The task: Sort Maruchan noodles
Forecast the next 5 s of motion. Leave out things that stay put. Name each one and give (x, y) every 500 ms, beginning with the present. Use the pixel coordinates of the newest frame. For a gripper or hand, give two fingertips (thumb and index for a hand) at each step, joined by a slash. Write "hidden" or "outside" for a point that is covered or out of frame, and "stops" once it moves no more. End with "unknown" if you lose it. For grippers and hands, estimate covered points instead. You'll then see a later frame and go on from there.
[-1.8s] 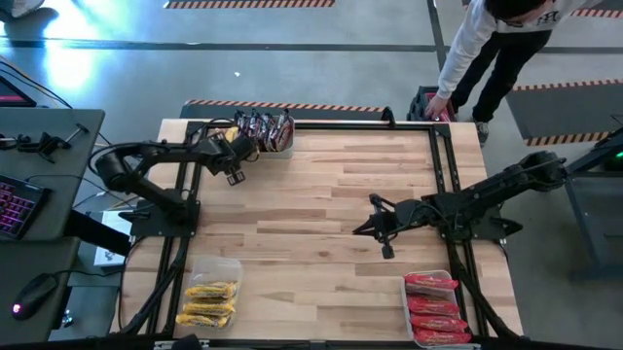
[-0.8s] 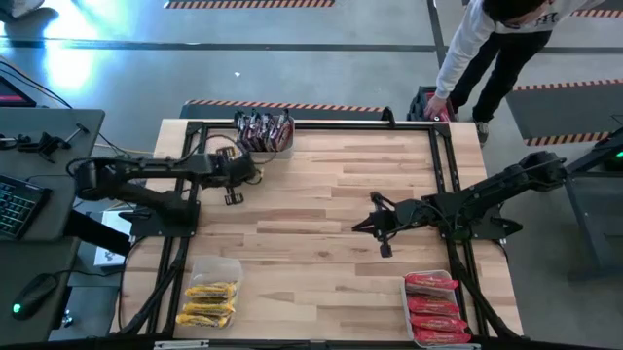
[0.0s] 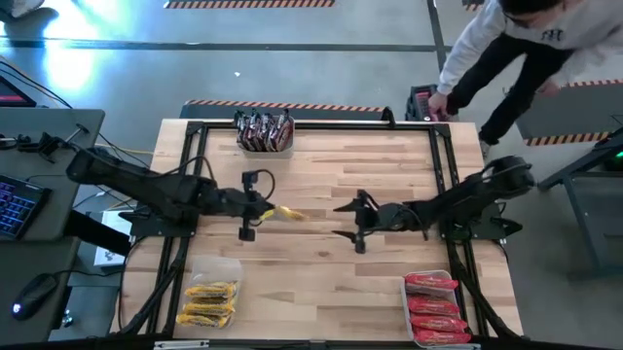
yellow noodle packet: (282, 214) (279, 222) (279, 222) (278, 223) (282, 223) (292, 220) (306, 213) (313, 210) (316, 211) (319, 217) (319, 222)
black and red toolbox: (428, 110) (429, 107) (433, 115) (431, 121) (429, 123) hidden hidden hidden hidden hidden hidden
hand on the left: (444, 116)/(435, 120) (462, 105)/(456, 108) (480, 118)/(473, 122) (475, 124)/(469, 127) (465, 122)/(459, 125) (456, 121)/(449, 123) (448, 120)/(439, 121) (455, 120)/(446, 122) (468, 122)/(461, 125) (473, 122)/(467, 125) (473, 122)/(467, 125)
hand on the right: (538, 91)/(542, 98) (485, 109)/(478, 116) (482, 125)/(481, 134) (479, 138)/(480, 145) (480, 145)/(481, 152) outside outside outside outside outside outside
robot's left gripper: (275, 205)/(275, 205) (282, 211)/(282, 211) (284, 213)/(284, 213) (283, 212)/(283, 212) (279, 206)/(279, 210) (278, 213)/(278, 225) (288, 214)/(290, 227) (294, 198)/(297, 203) (300, 196)/(305, 202) (308, 202)/(310, 208) (311, 211)/(311, 211)
robot's right gripper: (333, 230)/(334, 212) (303, 229)/(304, 209) (290, 230)/(292, 211) (290, 230)/(290, 223) (295, 228)/(296, 224) (310, 222)/(310, 221) (321, 225)/(321, 224) (333, 226)/(333, 226) (334, 223)/(334, 223) (336, 221)/(337, 221) (339, 220)/(346, 209)

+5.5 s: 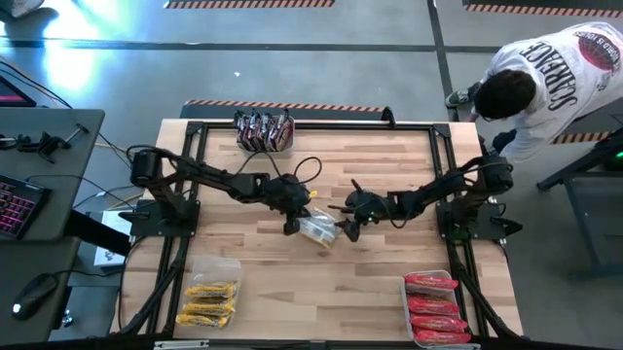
yellow noodle packet: (317, 227) (311, 230) (310, 230) (307, 230) (308, 232) (310, 236) (310, 237) (308, 240) stops
hand on the left: (474, 122)/(467, 124) (518, 84)/(510, 91) (516, 61)/(508, 66) outside outside outside outside outside outside outside outside
hand on the right: outside (532, 101)/(525, 110) (568, 52)/(561, 60) (578, 52)/(574, 62) outside outside outside outside outside outside outside
robot's left gripper: (310, 215)/(310, 215) (310, 217)/(310, 217) (313, 218)/(313, 218) (306, 210)/(306, 211) (302, 208)/(306, 216) (309, 219)/(309, 220) (311, 221)/(311, 221) (312, 223)/(312, 223) (305, 216)/(306, 220) (309, 220)/(311, 230) (310, 226)/(311, 231)
robot's right gripper: (335, 225)/(340, 213) (330, 230)/(333, 219) (329, 234)/(330, 223) (323, 237)/(323, 225) (323, 237)/(322, 226) (324, 238)/(323, 227) (331, 242)/(332, 230) (324, 245)/(324, 233) stops

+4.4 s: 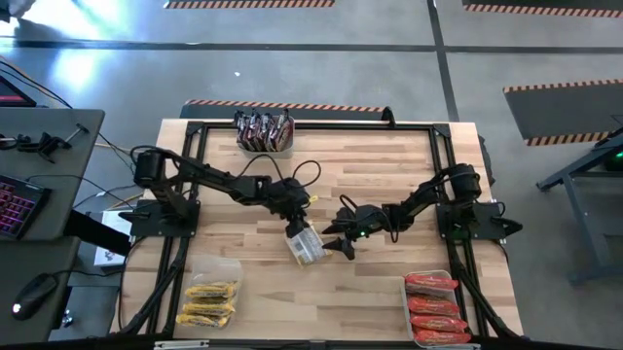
yellow noodle packet: (305, 243) (307, 242) (309, 241) (311, 237) (313, 229) (311, 230) (308, 230) (305, 230) stops
robot's left gripper: (306, 216)/(309, 226) (309, 224)/(311, 231) (311, 228)/(311, 228) (315, 223)/(315, 223) (316, 219)/(316, 219) (317, 217)/(317, 218) (310, 210)/(309, 216) (303, 223)/(302, 235) (303, 222)/(302, 238) (309, 226)/(308, 242) (308, 234)/(308, 238)
robot's right gripper: (323, 247)/(323, 235) (323, 247)/(322, 235) (331, 244)/(331, 231) (326, 246)/(327, 234) (321, 241)/(323, 230) (322, 239)/(323, 235) (326, 240)/(326, 236) (317, 237)/(317, 232) stops

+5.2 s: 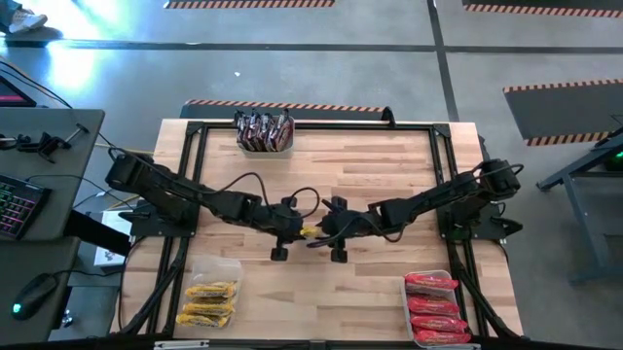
yellow noodle packet: (302, 232) (276, 244) (226, 272) (211, 282) (210, 281) (210, 280) stops
robot's left gripper: (306, 235)/(306, 237) (277, 244)/(276, 247) (229, 263)/(228, 266) (214, 270)/(213, 273) (210, 273)/(209, 276) (210, 272)/(209, 275) (211, 270)/(210, 278) (227, 271)/(227, 272) (245, 253)/(245, 253) (223, 259)/(223, 259) (224, 274)/(224, 274)
robot's right gripper: (315, 237)/(316, 227) (328, 224)/(329, 216) (328, 223)/(328, 222) (328, 223)/(328, 223) (327, 223)/(327, 223) (327, 223)/(327, 223) (325, 225)/(325, 224) (325, 225)/(325, 224) (331, 233)/(331, 232) (336, 230)/(336, 229) (336, 230)/(336, 229)

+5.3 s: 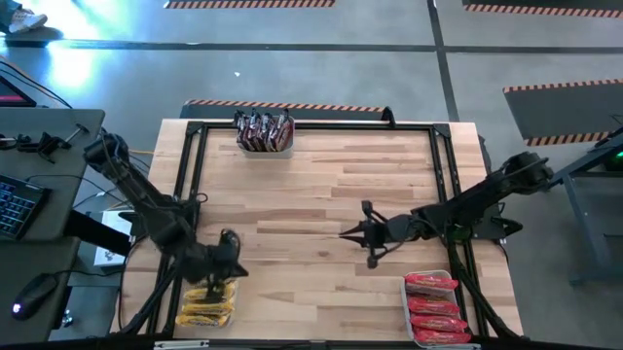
robot's left gripper: (247, 277)/(247, 277) (264, 242)/(264, 242) (268, 220)/(268, 220) (261, 205)/(261, 205) (252, 191)/(252, 191) (248, 187)/(248, 187) (244, 182)/(244, 183) (244, 172)/(244, 173) stops
robot's right gripper: (339, 234)/(339, 234) (343, 239)/(343, 239) (362, 227)/(362, 227) (379, 213)/(379, 213) (387, 198)/(387, 198) (391, 193)/(391, 193) (392, 189)/(392, 189) (392, 179)/(392, 179) stops

